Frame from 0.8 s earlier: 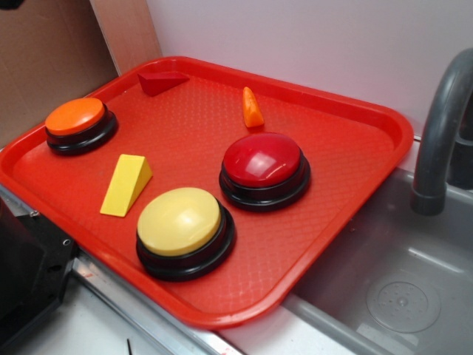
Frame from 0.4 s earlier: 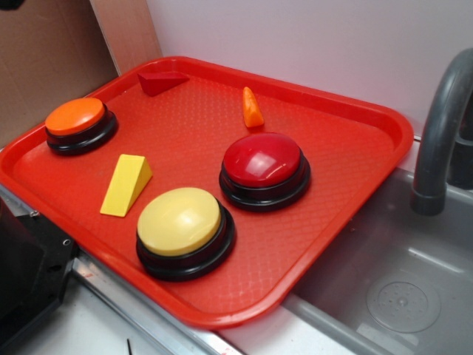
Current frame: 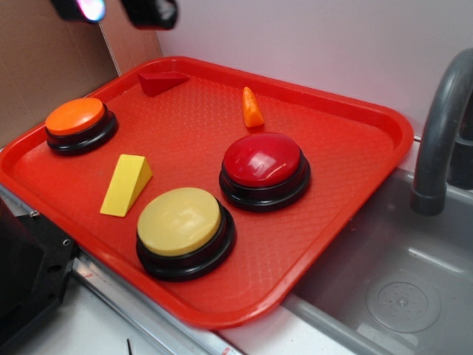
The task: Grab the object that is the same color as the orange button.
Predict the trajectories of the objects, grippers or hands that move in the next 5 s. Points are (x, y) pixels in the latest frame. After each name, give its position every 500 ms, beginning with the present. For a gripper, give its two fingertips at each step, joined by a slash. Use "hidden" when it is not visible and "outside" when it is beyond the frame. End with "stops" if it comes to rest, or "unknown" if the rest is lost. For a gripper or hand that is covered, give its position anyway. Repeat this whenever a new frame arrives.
robot's right gripper: (89, 24)/(144, 27) (179, 63)/(235, 50) (190, 79)/(246, 68) (193, 105)/(245, 97) (197, 115)/(249, 109) (227, 122)/(277, 113) (235, 124)/(277, 118) (193, 81)/(212, 76) (194, 82)/(223, 78) (222, 111)/(273, 109) (235, 120)/(278, 119)

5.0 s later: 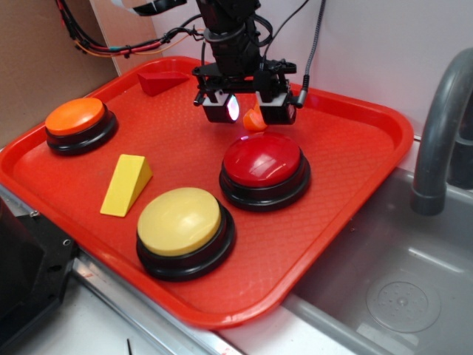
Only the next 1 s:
orange toy shrimp: (259, 112) (239, 106) (179, 49)
robot's right gripper: (235, 120)/(278, 119) (242, 131)/(263, 131) (188, 62)/(209, 58)

